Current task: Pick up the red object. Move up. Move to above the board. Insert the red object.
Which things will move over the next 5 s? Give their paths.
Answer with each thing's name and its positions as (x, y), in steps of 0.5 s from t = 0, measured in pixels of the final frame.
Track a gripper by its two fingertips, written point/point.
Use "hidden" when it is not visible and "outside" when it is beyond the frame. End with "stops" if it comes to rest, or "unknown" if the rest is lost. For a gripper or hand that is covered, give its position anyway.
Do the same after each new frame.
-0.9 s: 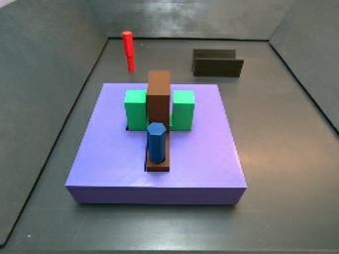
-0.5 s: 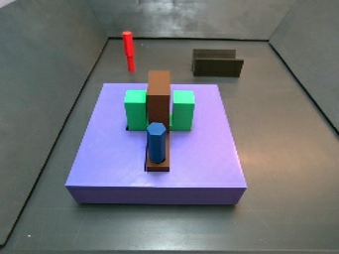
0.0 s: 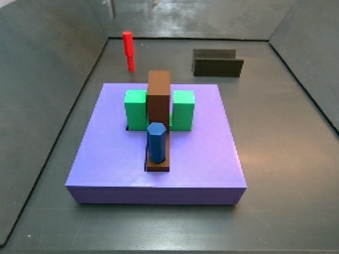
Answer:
red peg: (129, 51) (129, 51) (129, 51) (130, 51) (126, 51) (124, 44) (122, 37) (121, 33) hidden hidden hidden
gripper: (151, 15)/(116, 16) (146, 36)/(113, 35) (146, 46)/(114, 45) (136, 46)/(121, 46) (133, 47)/(119, 46) (132, 47)/(117, 46) (133, 43)/(118, 42) (128, 5)/(111, 4) outside outside outside

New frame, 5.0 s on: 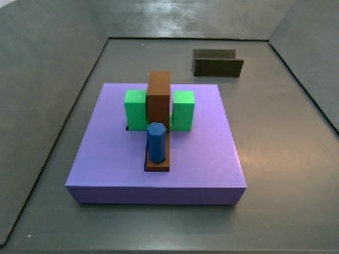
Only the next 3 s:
red peg: hidden hidden (168, 25) (166, 36) (164, 49) (162, 63) (162, 69)
gripper: outside outside outside (179, 43)/(156, 41) (178, 53)/(156, 51) (173, 56)/(151, 54) (173, 64)/(151, 62)

